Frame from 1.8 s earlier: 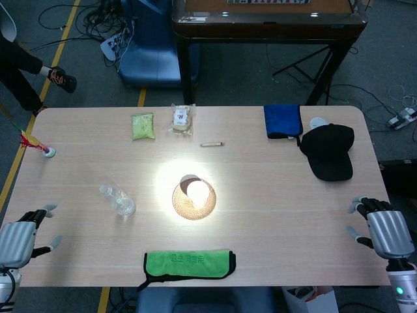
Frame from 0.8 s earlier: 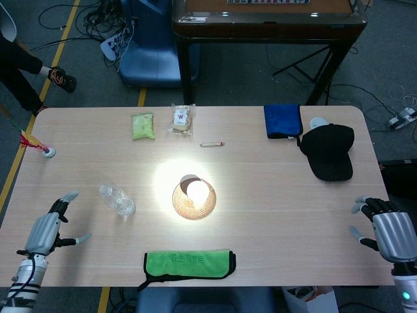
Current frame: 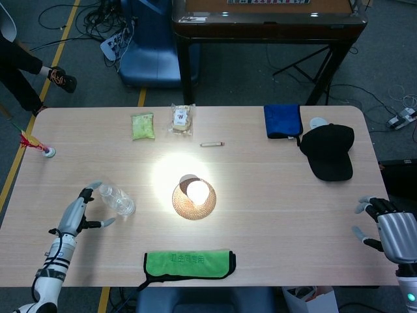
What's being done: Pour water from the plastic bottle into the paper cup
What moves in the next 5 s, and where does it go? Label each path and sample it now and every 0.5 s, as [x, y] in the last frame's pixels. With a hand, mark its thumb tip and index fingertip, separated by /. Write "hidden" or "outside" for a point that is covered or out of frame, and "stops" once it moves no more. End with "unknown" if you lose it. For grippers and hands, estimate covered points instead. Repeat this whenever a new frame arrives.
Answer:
clear plastic bottle: [119, 201] [119, 200] [121, 200] [123, 200] [126, 201] [127, 202] [128, 201] [131, 197] [138, 190] [147, 188] [150, 186]
left robot hand: [115, 219]/[102, 183] [129, 215]/[114, 179] [133, 212]/[118, 178] [137, 209]/[122, 177] [141, 208]/[130, 183] [142, 208]/[134, 191] [143, 207]/[136, 193] [146, 203]/[138, 189] [151, 197]/[144, 180] [157, 195]/[153, 176] [159, 192]/[158, 175]
right robot hand: [352, 226]/[356, 213] [353, 226]/[356, 213] [354, 226]/[356, 213] [354, 226]/[357, 213] [355, 226]/[358, 213] [355, 226]/[358, 213] [356, 226]/[359, 213] [356, 226]/[360, 213] [357, 226]/[360, 213] [360, 226]/[364, 212] [361, 226]/[364, 212]

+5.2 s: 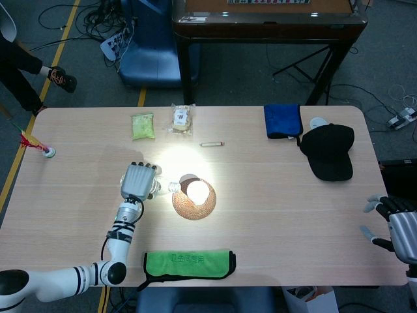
left robot hand: [159, 191]/[160, 173] [158, 191]/[162, 174] [156, 192]/[162, 175] [158, 194]/[164, 178] [160, 193]/[167, 178] [161, 191]/[170, 176] [159, 190]/[170, 175] [158, 189]/[168, 174] [158, 189]/[168, 174] [159, 190]/[169, 175] [163, 195]/[169, 179]

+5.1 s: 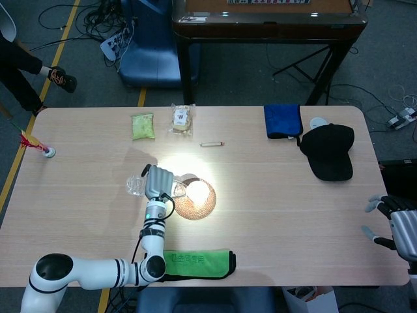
clear plastic bottle: [158, 187] [162, 189] [160, 186] [143, 181] [128, 185] [122, 191] [122, 196] stops
left robot hand: [164, 196]/[169, 179] [169, 197]/[171, 179] [169, 196]/[164, 176] [158, 189]/[145, 171] [145, 188]/[130, 174] [139, 190]/[123, 179] [138, 194]/[122, 183] [138, 198]/[119, 177] [133, 206]/[113, 176] [114, 217]/[96, 183] [95, 233]/[87, 202]
right robot hand: [362, 226]/[366, 211] [362, 226]/[366, 211] [360, 226]/[364, 212] [359, 226]/[362, 212] [358, 227]/[361, 213] [358, 227]/[361, 213] [358, 228]/[361, 213] [358, 228]/[361, 213] [358, 228]/[360, 214] stops

